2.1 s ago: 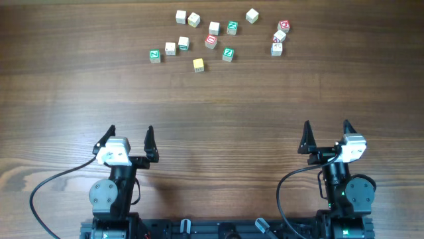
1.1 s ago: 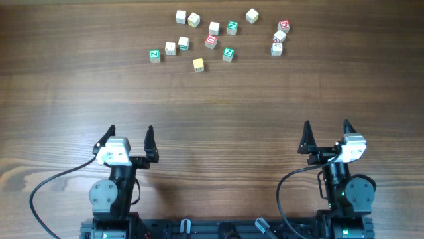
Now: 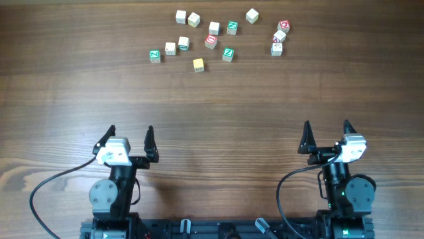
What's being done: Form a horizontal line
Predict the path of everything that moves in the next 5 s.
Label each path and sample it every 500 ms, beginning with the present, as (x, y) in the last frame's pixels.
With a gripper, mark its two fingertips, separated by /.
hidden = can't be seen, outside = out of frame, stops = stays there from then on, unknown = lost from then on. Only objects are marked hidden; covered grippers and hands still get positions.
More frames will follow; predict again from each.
robot's left gripper: (115, 126)/(150, 127) (115, 126)/(150, 127) (99, 113)/(141, 116) (94, 38)/(138, 39) (133, 4)/(169, 10) (156, 27)/(184, 32) (162, 16)/(190, 24) (179, 34)/(200, 44) (181, 37)/(197, 44) (184, 38)/(195, 43) (186, 40)/(191, 43)

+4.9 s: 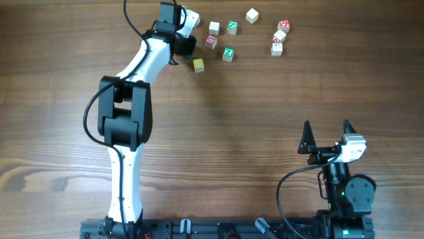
white block with green side: hidden hidden hidden hidden (162, 111) (166, 122) hidden hidden hidden (136, 103) (136, 103)
robot's left gripper: (185, 40)/(192, 43) (182, 39)/(189, 42) (163, 13)/(172, 16) (147, 72)/(155, 72) (159, 119)/(165, 119) (168, 120)/(173, 119) (160, 110)/(166, 109) (137, 101)/(144, 101) (130, 99)/(141, 98) (127, 97)/(145, 96) (88, 39)/(126, 38)

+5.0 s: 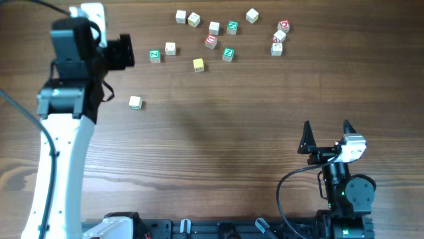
white wooden block: (170, 48) (170, 48) (170, 48) hidden hidden hidden hidden hidden hidden (123, 101) (123, 100)
robot's left gripper: (88, 39)/(126, 38) outside (146, 15)/(172, 16) (163, 39)/(183, 41) (170, 47)/(181, 48) (167, 25)/(175, 26) (142, 42)/(151, 43) (107, 76)/(113, 75) (119, 91)/(124, 91) (120, 100)/(127, 99) (120, 99)/(128, 98)

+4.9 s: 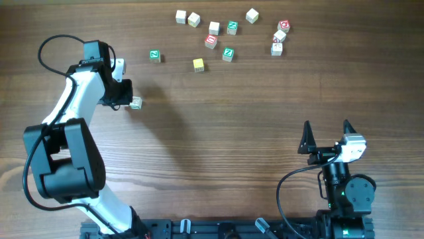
robot's left gripper: (120, 99)/(128, 98) (120, 99)/(128, 98) (119, 99)/(129, 98) (118, 97)/(129, 96) (119, 84)/(128, 84) (123, 87)/(123, 87) (117, 90)/(117, 90) (125, 89)/(125, 89) (126, 92)/(126, 92) (119, 77)/(119, 77) (104, 100)/(104, 100)

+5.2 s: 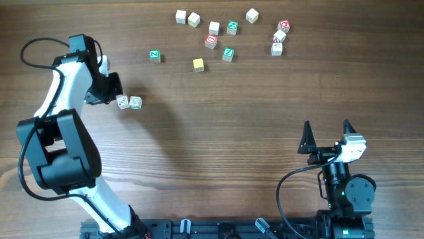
robot's left gripper: (115, 97)/(115, 97) (108, 93)/(108, 93) (112, 104)/(112, 104) (119, 97)/(119, 97) (119, 96)/(119, 96) (121, 94)/(121, 94) (122, 98)/(122, 98) (106, 82)/(106, 82) (96, 68)/(96, 68) (101, 88)/(102, 88) (100, 97)/(113, 93)
robot's right gripper: (307, 122)/(344, 120) (307, 122)/(344, 120) (307, 122)/(344, 120) (307, 122)/(344, 120) (307, 122)/(344, 120) (307, 122)/(344, 120) (307, 122)/(344, 120) (315, 117)/(329, 124) (310, 116)/(328, 117) (304, 67)/(334, 74) (269, 24)/(300, 25)

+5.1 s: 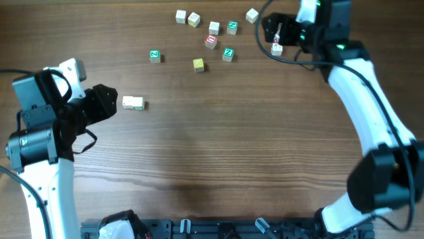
robot's left gripper: (100, 98)/(115, 93) (97, 104)/(127, 91) stops
robot's right gripper: (262, 20)/(292, 21) (225, 24)/(250, 21) (218, 30)/(240, 28) (228, 31)/(234, 30) (218, 17)/(245, 13) outside (212, 21)/(235, 15) (220, 15)/(241, 13) (221, 19)/(239, 16) (232, 22)/(238, 20) (233, 18)/(241, 16)

